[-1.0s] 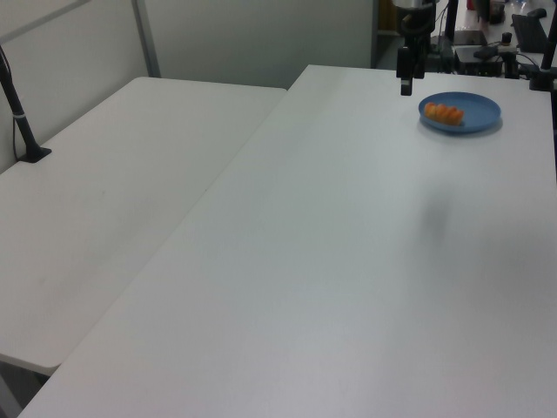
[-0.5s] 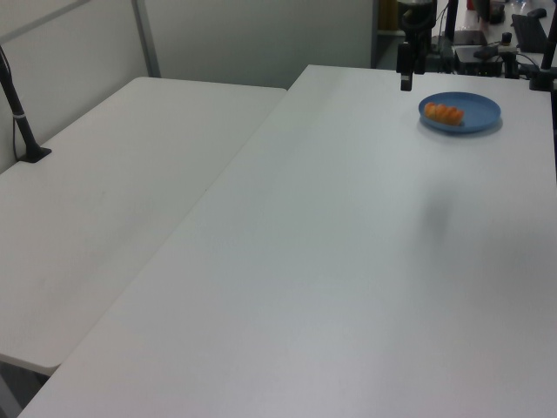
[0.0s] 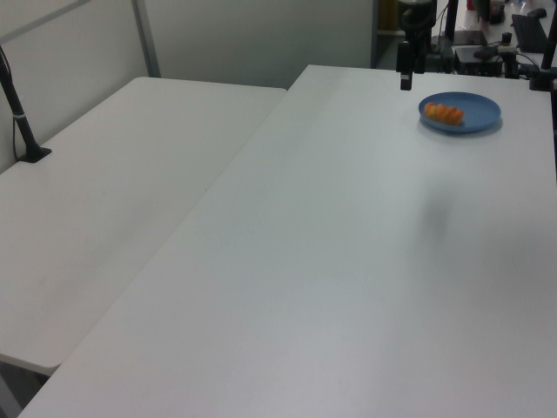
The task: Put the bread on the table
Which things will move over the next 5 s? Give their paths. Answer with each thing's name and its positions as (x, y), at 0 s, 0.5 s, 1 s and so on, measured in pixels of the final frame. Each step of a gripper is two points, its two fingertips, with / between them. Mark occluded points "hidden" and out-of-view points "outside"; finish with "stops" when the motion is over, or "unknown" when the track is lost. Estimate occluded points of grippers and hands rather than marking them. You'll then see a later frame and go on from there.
golden bread roll: (444, 114) (444, 114) (444, 114) (444, 114) (444, 114) (444, 114) (445, 110) (425, 91) (374, 103) (326, 177) (295, 289)
black robot gripper: (406, 89)/(419, 72) (411, 70)/(425, 55) (435, 57)/(446, 45) (443, 78)/(454, 64) (446, 108)/(457, 91) (442, 120)/(451, 106) (445, 114)/(449, 107) (425, 94)/(430, 87) (374, 107)/(380, 99) (327, 182)/(333, 172) (297, 295)/(302, 282)

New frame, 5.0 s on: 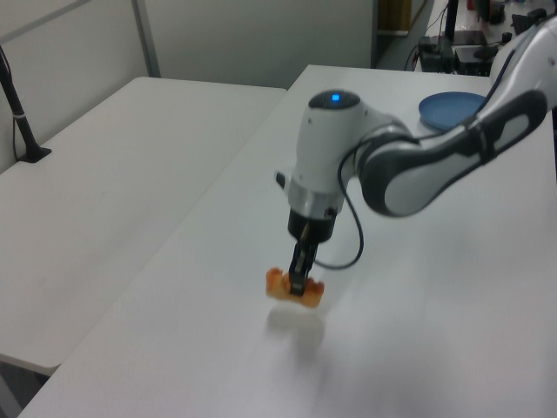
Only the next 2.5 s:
golden bread roll: (295, 288) (284, 310) stops
black robot gripper: (297, 294)/(302, 281) (284, 320)/(292, 304) (282, 321)/(296, 294) (295, 240)/(312, 216) (354, 144)/(371, 125) (400, 92)/(414, 76)

